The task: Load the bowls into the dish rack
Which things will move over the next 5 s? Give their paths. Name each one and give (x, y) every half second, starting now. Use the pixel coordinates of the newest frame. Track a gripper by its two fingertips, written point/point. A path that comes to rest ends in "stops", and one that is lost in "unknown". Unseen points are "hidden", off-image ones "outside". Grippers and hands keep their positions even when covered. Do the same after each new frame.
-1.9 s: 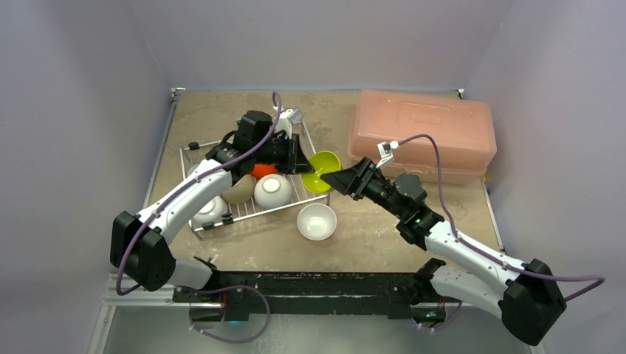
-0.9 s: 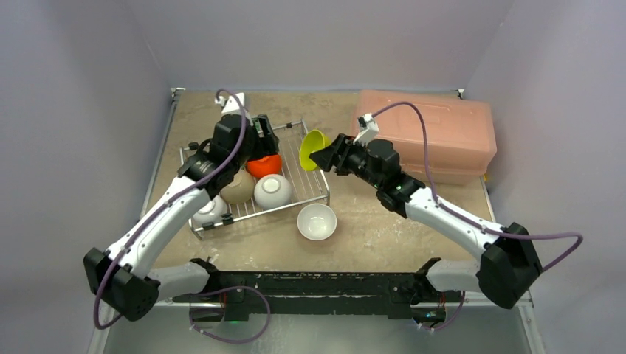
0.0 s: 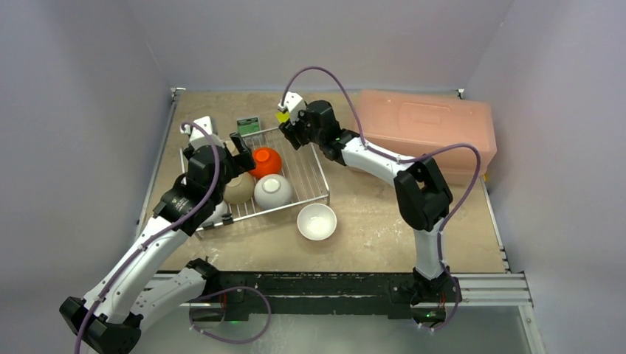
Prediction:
lime green bowl: (288, 120) hidden (291, 126) (290, 135) (291, 136) hidden (290, 142) stops
robot's left gripper: (221, 157)/(249, 149) (221, 157)/(250, 149) (214, 157)/(243, 147) (213, 157)/(241, 147) (214, 157)/(242, 148) (215, 158)/(244, 149) (217, 159)/(245, 150) (228, 158)/(256, 152) (244, 156)/(271, 156) (260, 170)/(284, 174) (286, 196)/(301, 201)
robot's right gripper: (285, 134)/(296, 122) (285, 139)/(294, 124) (291, 137)/(296, 121) (292, 144)/(295, 128) (292, 152)/(297, 131) (282, 152)/(291, 126) (294, 140)/(303, 132) (293, 149)/(300, 146) (292, 146)/(299, 143) (293, 152)/(306, 147) (323, 163)/(344, 160)

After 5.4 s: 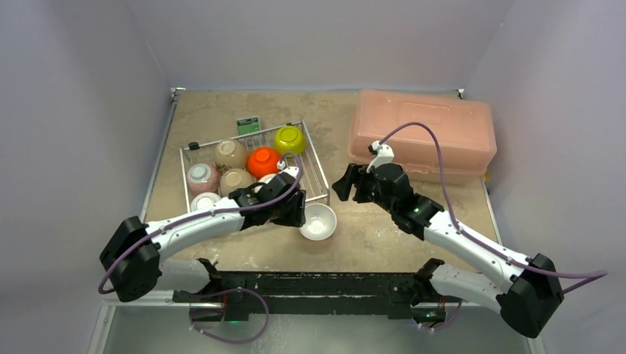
orange bowl with white interior: (317, 222) (317, 222) (320, 223) (327, 197) (324, 187) (317, 182) (319, 182) (315, 176) (314, 152) (308, 141) (296, 145)
robot's left gripper: (293, 219)/(304, 220) (299, 223)/(304, 223) (305, 219)/(305, 219) (314, 194)/(314, 194) (312, 183)/(312, 183) (307, 179)/(307, 179) (309, 179)/(309, 179) (306, 175)/(307, 175) (261, 158)/(286, 152) (213, 147)/(244, 139) (208, 162)/(239, 154)
robot's right gripper: (334, 184)/(354, 183) (334, 188)/(353, 187) (334, 195)/(356, 192) (339, 196)/(354, 199) (331, 193)/(338, 201) (326, 187)/(330, 192) (324, 188)/(330, 192) (320, 182)/(326, 186) (313, 159)/(325, 159) (302, 153)/(318, 143) (291, 158)/(305, 143)

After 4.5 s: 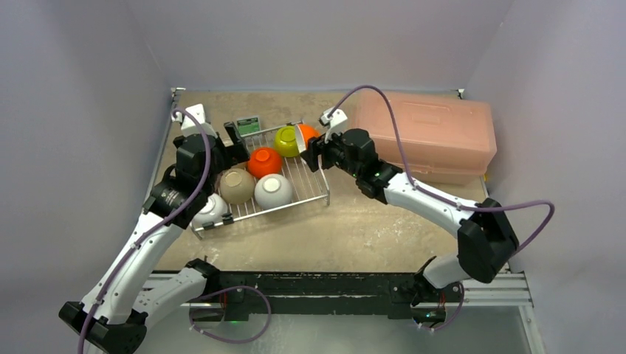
orange bowl with white interior: (307, 140) (295, 146) (300, 148) (301, 154) (300, 160) (301, 159) (301, 159) (302, 163) (302, 164) hidden (303, 168)
robot's left gripper: (212, 148)/(243, 140) (208, 162)/(239, 154) (205, 164)/(236, 156) (205, 164)/(236, 156) (207, 164)/(238, 157) stops
robot's right gripper: (301, 153)/(317, 144) (292, 157)/(305, 142) (295, 158)/(308, 143) (297, 167)/(308, 151) (299, 173)/(311, 158) (304, 171)/(315, 156) (305, 170)/(314, 155) (306, 174)/(313, 158) (306, 177)/(316, 158) (307, 186)/(318, 163) (311, 161)/(320, 154)

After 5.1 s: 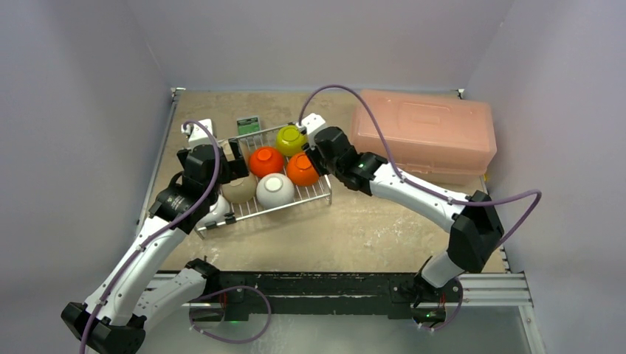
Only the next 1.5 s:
robot's left gripper: (210, 165)/(241, 158) (212, 165)/(243, 159) (213, 165)/(244, 159) (192, 161)/(225, 152)
robot's right gripper: (314, 160)/(322, 154) (307, 176)/(312, 173) (308, 179)/(313, 176) (319, 160)/(343, 150)

